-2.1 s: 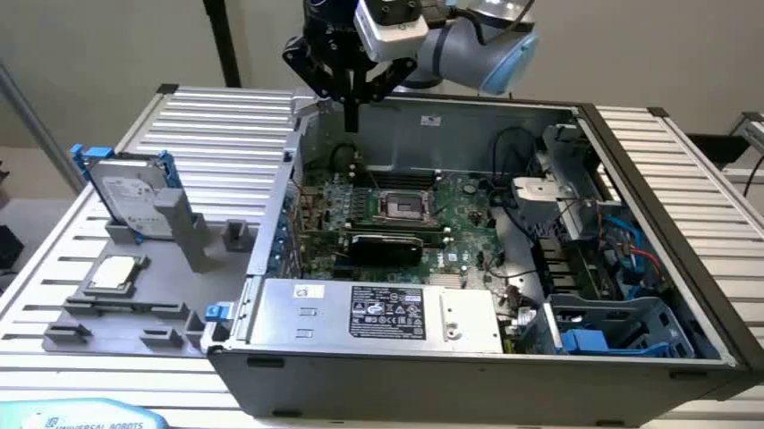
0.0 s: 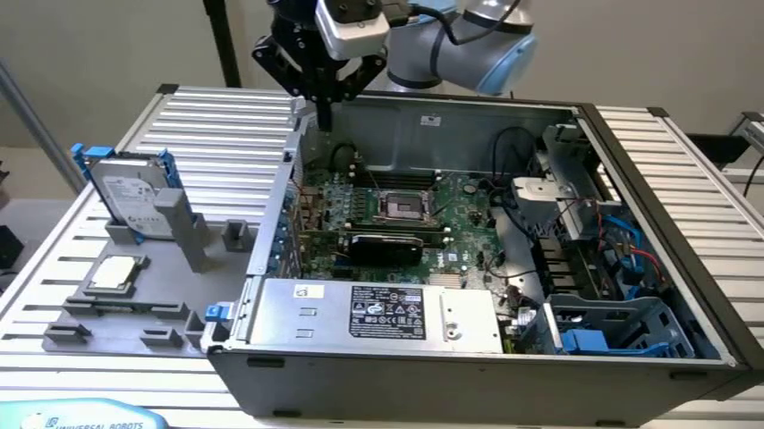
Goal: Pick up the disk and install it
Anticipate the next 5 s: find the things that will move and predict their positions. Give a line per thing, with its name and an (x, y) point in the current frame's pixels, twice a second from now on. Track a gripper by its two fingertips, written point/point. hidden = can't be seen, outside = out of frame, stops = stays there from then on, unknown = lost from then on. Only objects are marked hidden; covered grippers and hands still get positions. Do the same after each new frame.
gripper: (327, 127)/(326, 127) (306, 126)/(306, 126) (286, 126)/(285, 126) (265, 126)/(264, 126) (244, 125)/(244, 125) (223, 125)/(223, 125) (202, 125)/(202, 125) (182, 126)/(181, 126) (161, 127)/(161, 127) (141, 129)/(141, 129) (122, 132)/(121, 132)

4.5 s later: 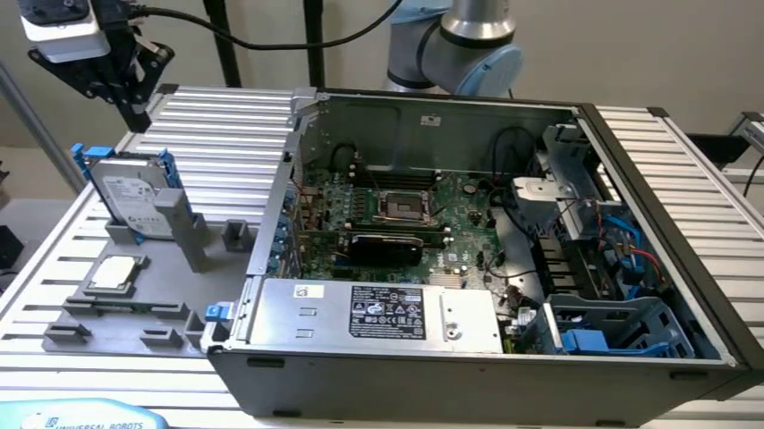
gripper: (141, 129)/(141, 129) (122, 132)/(121, 132) (104, 134)/(103, 134) (88, 133)/(87, 133) (80, 127)/(80, 127) (80, 127)/(80, 127) (80, 127)/(80, 127) (80, 127)/(80, 127) (85, 127)/(84, 127) stops

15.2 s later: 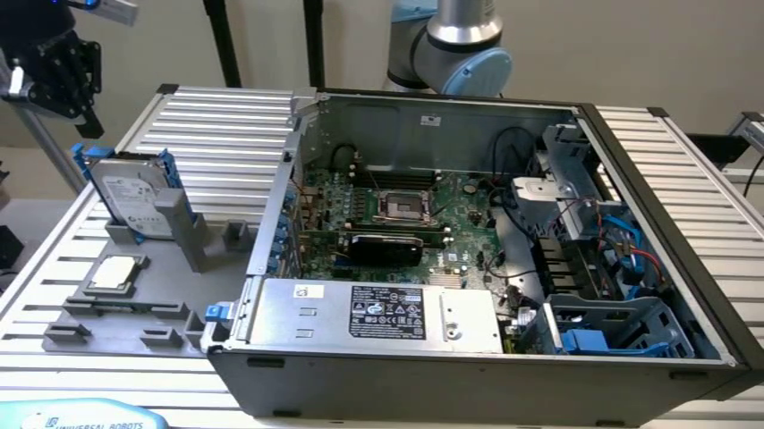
gripper: (92, 136)/(92, 136) (93, 136)/(90, 139) (97, 132)/(83, 148) (102, 132)/(82, 155) (105, 136)/(84, 162) (109, 142)/(88, 168) (111, 148)/(91, 173) (112, 153)/(92, 179) (115, 159)/(96, 184) (118, 163)/(99, 188) (119, 164)/(100, 190)

